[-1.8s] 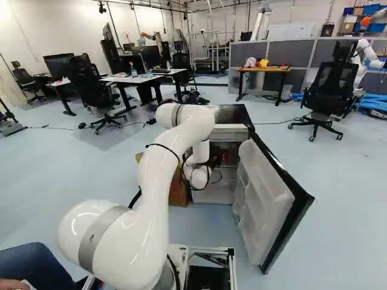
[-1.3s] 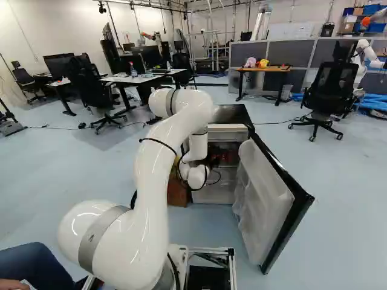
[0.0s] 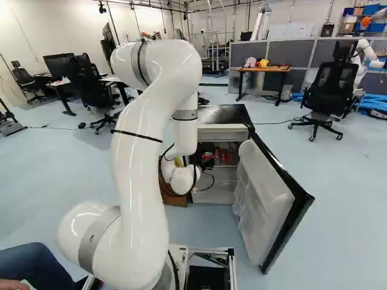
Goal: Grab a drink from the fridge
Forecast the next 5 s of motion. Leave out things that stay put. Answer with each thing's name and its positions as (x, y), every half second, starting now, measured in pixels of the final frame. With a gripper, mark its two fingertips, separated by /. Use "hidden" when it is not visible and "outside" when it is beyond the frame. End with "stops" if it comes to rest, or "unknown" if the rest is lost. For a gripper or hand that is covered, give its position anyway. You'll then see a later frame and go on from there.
red soda can: (207, 161) (206, 159) (205, 157) (205, 154) (204, 150) (204, 147) (204, 144) (204, 141) (204, 138) (204, 135) (203, 130)
black two-finger gripper: (202, 158)/(213, 160) (200, 157)/(213, 159) (199, 155)/(212, 157) (198, 152)/(212, 154) (198, 148)/(212, 150) (197, 145)/(212, 147) (197, 142)/(212, 144) (197, 139)/(212, 140) (197, 136)/(211, 137) (196, 132)/(211, 133) (196, 127)/(210, 128)

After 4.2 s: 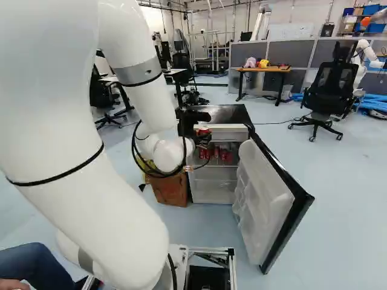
red soda can: (204, 137) (203, 133) (203, 129) (203, 124) (203, 121) (203, 118) (204, 116) (204, 114) (205, 112) (206, 109) (207, 109)
black two-finger gripper: (197, 135)/(211, 136) (196, 130)/(211, 131) (196, 126)/(210, 126) (196, 121)/(210, 122) (196, 117)/(210, 118) (196, 115)/(211, 115) (197, 113)/(211, 113) (197, 111)/(211, 111) (199, 109)/(211, 109) (200, 106)/(212, 106) (202, 106)/(213, 106)

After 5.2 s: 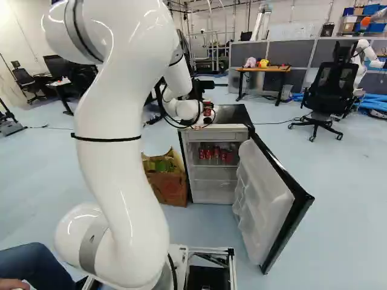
black two-finger gripper: (202, 106)/(213, 106) (203, 106)/(213, 106) (203, 106)/(213, 106) (202, 106)/(213, 106) (202, 106)/(213, 106) (198, 106)/(218, 106) (195, 107)/(218, 107) (196, 109)/(220, 109) (200, 109)/(226, 110) (207, 109)/(234, 111) (216, 112)/(243, 114)

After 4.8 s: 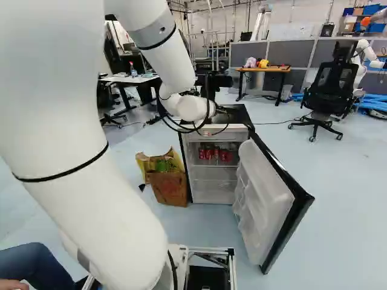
black two-finger gripper: (212, 111)/(239, 113) (221, 113)/(248, 116) (231, 116)/(258, 119) (242, 120)/(269, 125) (254, 130)/(279, 138) (266, 135)/(290, 145) (277, 139)/(299, 151) (286, 140)/(304, 156) (294, 140)/(307, 157) (298, 139)/(309, 156) (302, 140)/(310, 157)

